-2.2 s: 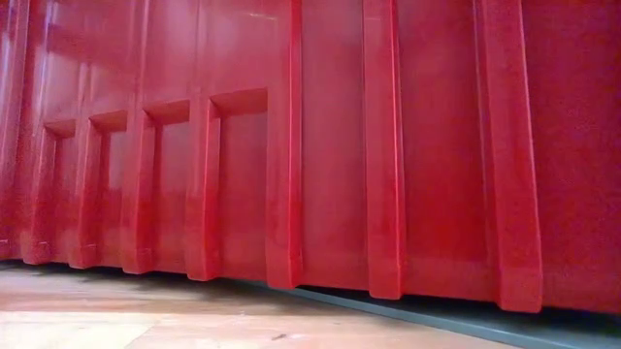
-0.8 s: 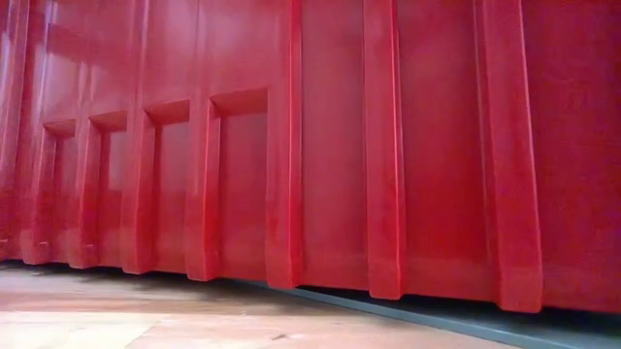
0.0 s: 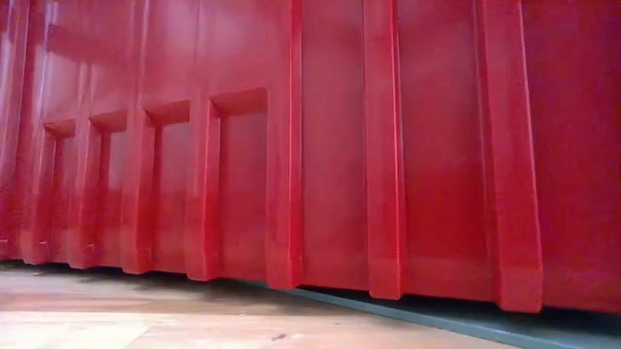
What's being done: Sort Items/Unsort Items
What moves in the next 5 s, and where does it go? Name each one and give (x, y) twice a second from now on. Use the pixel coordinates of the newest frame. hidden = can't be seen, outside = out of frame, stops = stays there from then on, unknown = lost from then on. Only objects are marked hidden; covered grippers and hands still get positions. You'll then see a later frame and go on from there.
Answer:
red ribbed plastic bin: (320, 143) (320, 143) (317, 149) (317, 149) (316, 152) (310, 162) stops

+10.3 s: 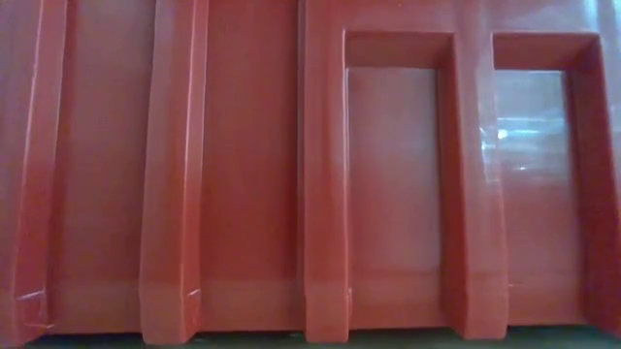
red ribbed plastic bin: (309, 167) (309, 165) (309, 158) (310, 153) (310, 148) (310, 143) (310, 140) (310, 140) (311, 139) (316, 137) (331, 136)

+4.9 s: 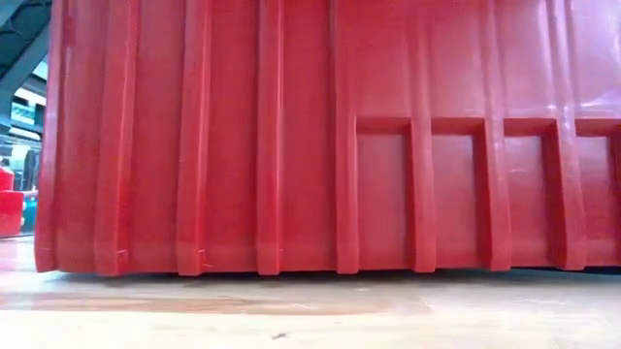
red ribbed plastic bin: (331, 136) (333, 135) (334, 135) (337, 135) (343, 134) (348, 134) (365, 132) (373, 131) (370, 133) (363, 133) (361, 131)

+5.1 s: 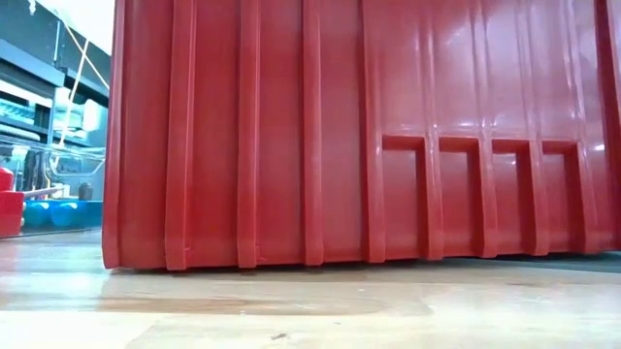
red ribbed plastic bin: (361, 131) (361, 131) (358, 134) (353, 137) (349, 141) (350, 140) stops

